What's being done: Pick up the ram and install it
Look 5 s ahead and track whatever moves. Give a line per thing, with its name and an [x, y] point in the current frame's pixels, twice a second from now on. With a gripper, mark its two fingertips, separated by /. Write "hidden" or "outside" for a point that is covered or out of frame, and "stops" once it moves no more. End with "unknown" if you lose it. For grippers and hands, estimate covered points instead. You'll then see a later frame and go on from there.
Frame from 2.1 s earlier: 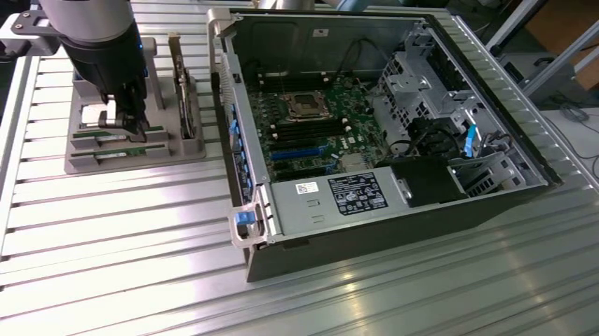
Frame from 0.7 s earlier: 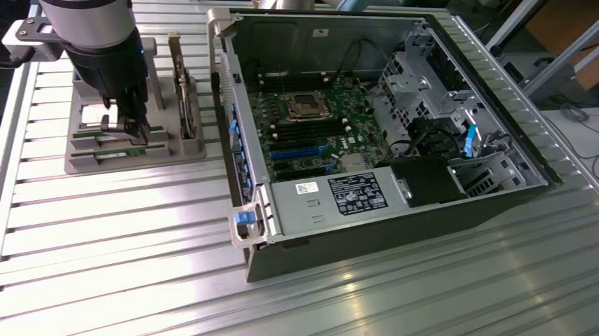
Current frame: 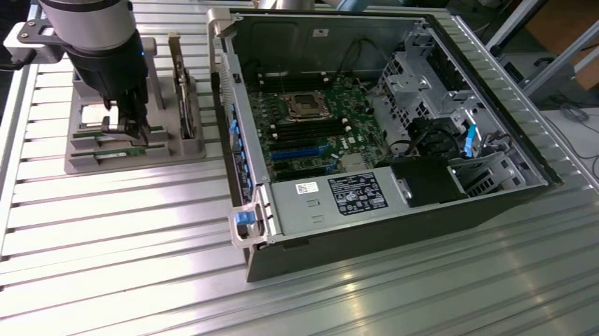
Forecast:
black robot gripper: [140, 146]/[139, 133] [138, 147]/[137, 135] [133, 148]/[132, 136] [130, 149]/[129, 137] [128, 150]/[127, 138] [129, 150]/[128, 138] [128, 151]/[127, 139] [126, 153]/[125, 140] [123, 154]/[122, 142] [123, 156]/[122, 144] [123, 155]/[122, 148]

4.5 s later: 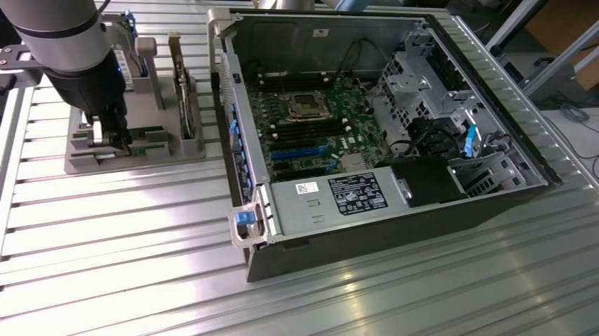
green RAM stick: [119, 153] [119, 153] [119, 153] [119, 153] [118, 151] [117, 149] [117, 146] [116, 145] [115, 143] [114, 141] [113, 139]
black robot gripper: [123, 156]/[122, 144] [123, 155]/[122, 148] [123, 154]/[122, 150] [123, 153]/[122, 150] [122, 151]/[121, 148] [121, 149]/[120, 146] [120, 147]/[119, 144] [119, 146]/[118, 143] [118, 144]/[117, 141] stops

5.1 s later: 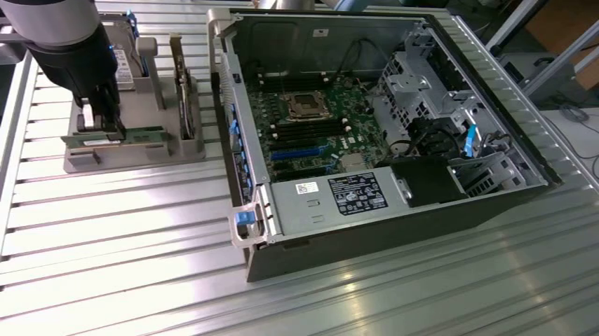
black robot gripper: [116, 140]/[115, 137] [115, 139]/[114, 136] [114, 137]/[113, 135] [114, 136]/[113, 133] [113, 135]/[112, 132] [113, 134]/[112, 131] [112, 133]/[111, 130] stops

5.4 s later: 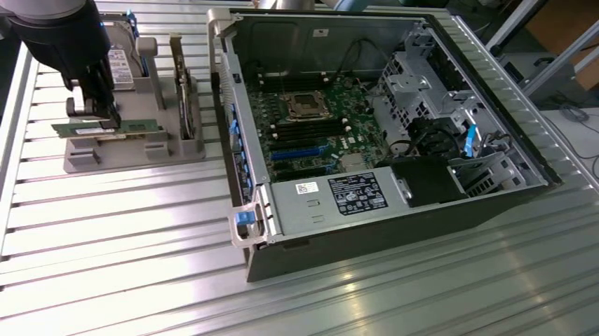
black robot gripper: [110, 129]/[109, 126] [110, 128]/[109, 125] [109, 127]/[108, 124] [108, 125]/[107, 123] [108, 124]/[107, 122] [107, 123]/[106, 120] [106, 122]/[106, 119] stops

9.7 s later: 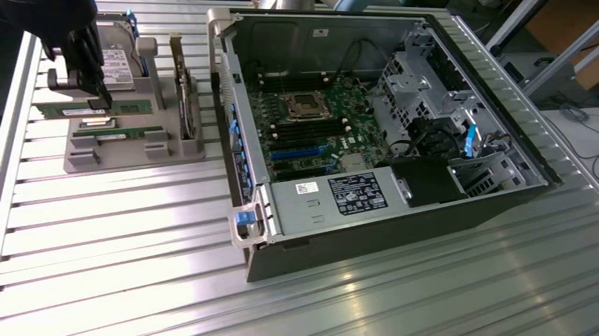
green RAM stick: [95, 109] [94, 108] [93, 107] [93, 107] [92, 106] [92, 105] [92, 104] [91, 104] [90, 102] stops
black robot gripper: [100, 109]/[99, 106] [100, 108]/[99, 105] [99, 107]/[98, 104] [98, 106]/[97, 103] [98, 105]/[97, 102] [98, 104]/[97, 101] [97, 103]/[96, 100] [96, 103]/[95, 100] [96, 101]/[95, 98] stops

